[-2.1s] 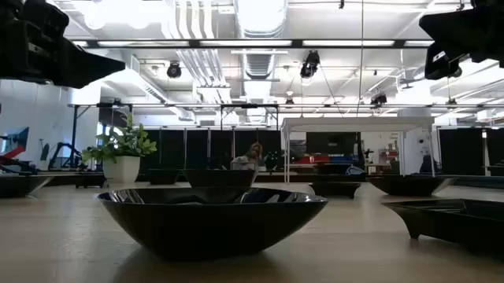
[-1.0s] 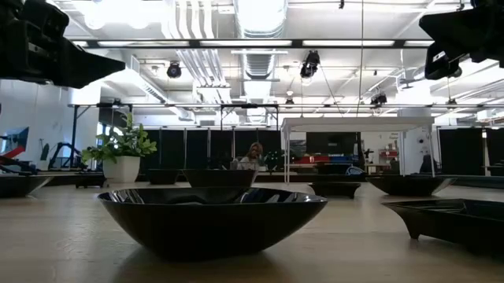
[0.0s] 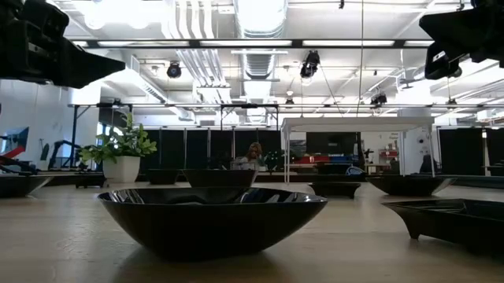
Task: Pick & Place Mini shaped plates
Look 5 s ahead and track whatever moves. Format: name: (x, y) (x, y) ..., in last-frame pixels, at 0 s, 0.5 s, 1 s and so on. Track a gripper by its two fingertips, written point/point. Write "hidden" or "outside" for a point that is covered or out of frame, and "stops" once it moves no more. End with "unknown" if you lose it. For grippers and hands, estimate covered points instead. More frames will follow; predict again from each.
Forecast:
robot's right gripper: (421, 22)/(421, 22) (421, 22)/(421, 22) (421, 21)/(421, 21) (419, 6)/(419, 6) outside (387, 32)/(387, 33) (378, 70)/(378, 70) (380, 112)/(380, 112) (386, 125)/(386, 125) (390, 134)/(395, 136) (402, 168)/(407, 168)

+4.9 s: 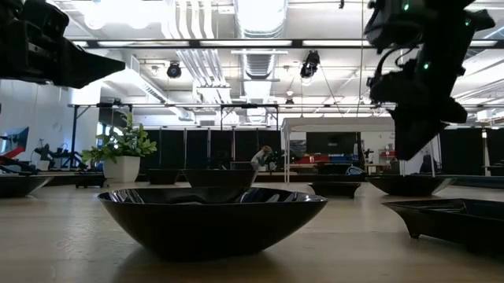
black oval mini dish: (409, 186) (409, 186) (409, 180) (401, 161) (386, 117) (377, 89) (380, 93) (388, 108) (389, 110) stops
robot's right gripper: (400, 161)/(405, 162) (409, 178)/(414, 178) (415, 186)/(418, 185) (406, 163)/(406, 163) (394, 105)/(394, 105) (382, 76)/(382, 76) (400, 86)/(400, 86) (398, 100)/(398, 100) (399, 107)/(399, 107) stops

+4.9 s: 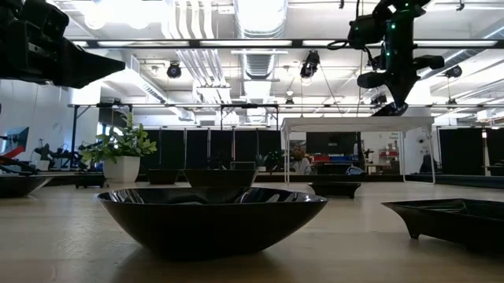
robot's left gripper: (123, 73)/(123, 73) (123, 73)/(123, 73) (123, 73)/(123, 73) (123, 73)/(123, 73) (124, 69)/(124, 69) (130, 71)/(130, 71) (149, 81)/(149, 81) (154, 80)/(154, 80) (157, 67)/(157, 67) stops
robot's right gripper: (399, 106)/(400, 105) (397, 106)/(402, 105) (389, 88)/(389, 88) (366, 65)/(366, 65) (352, 56)/(352, 56) (354, 83)/(354, 83) (355, 92)/(355, 92) (355, 100)/(355, 100) (348, 121)/(348, 121) (340, 145)/(344, 147) (336, 170)/(340, 171)

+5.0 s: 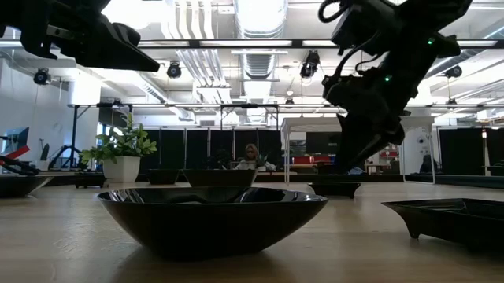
black footed square mini plate: (335, 189) (335, 189) (335, 189) (330, 182) (326, 174) (321, 166) (320, 114) (320, 74) (332, 84) (344, 110) (345, 115)
robot's right gripper: (336, 170)/(340, 171) (338, 177)/(342, 178) (343, 183)/(345, 183) (348, 190)/(350, 191) (349, 188)/(349, 188) (339, 158)/(339, 158) (326, 92)/(326, 92) (332, 74)/(332, 74) (343, 86)/(343, 86) (357, 110)/(357, 110) (356, 112)/(356, 112)

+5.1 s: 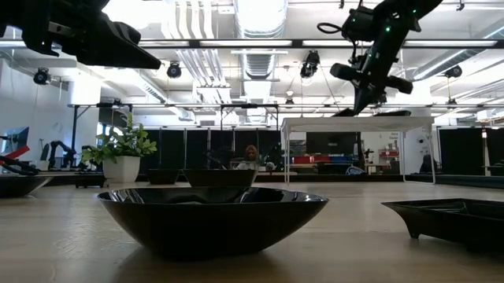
robot's left gripper: (158, 65)/(158, 65) (158, 65)/(158, 65) (158, 65)/(158, 65) (158, 65)/(158, 65) (158, 65)/(158, 65) (158, 65)/(158, 65) (158, 65)/(158, 65) (160, 73)/(160, 73) (161, 86)/(161, 86) (183, 112)/(183, 112) (210, 124)/(211, 125)
robot's right gripper: (356, 113)/(356, 113) (359, 116)/(359, 116) (358, 115)/(358, 116) (358, 115)/(359, 116) (355, 115)/(362, 116) (348, 102)/(353, 103) (338, 79)/(342, 81) (327, 54)/(329, 57) (324, 28)/(324, 32) (329, 13)/(328, 19) (337, 7)/(335, 13)

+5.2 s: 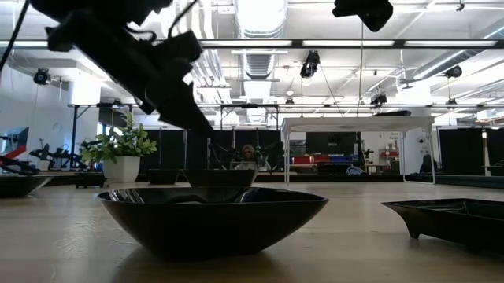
black deep mini bowl: (220, 182) (220, 182) (220, 182) (222, 177) (225, 173) (239, 131) (250, 95) (254, 80) (255, 74) (255, 71) (255, 68)
robot's left gripper: (209, 137)/(212, 137) (203, 157)/(205, 156) (204, 172)/(205, 172) (205, 174)/(206, 174) (202, 186)/(202, 186) (221, 145)/(221, 145) (238, 100)/(238, 100) (239, 88)/(239, 88) (240, 87)/(240, 87) (243, 81)/(243, 81) (243, 81)/(243, 81)
robot's right gripper: (337, 7)/(335, 14) (337, 8)/(335, 14) (337, 8)/(335, 14) (336, 7)/(335, 13) (335, 5)/(333, 11) (333, 7)/(331, 11) (321, 26)/(320, 28) (285, 36)/(287, 36) (273, 56)/(276, 54) stops

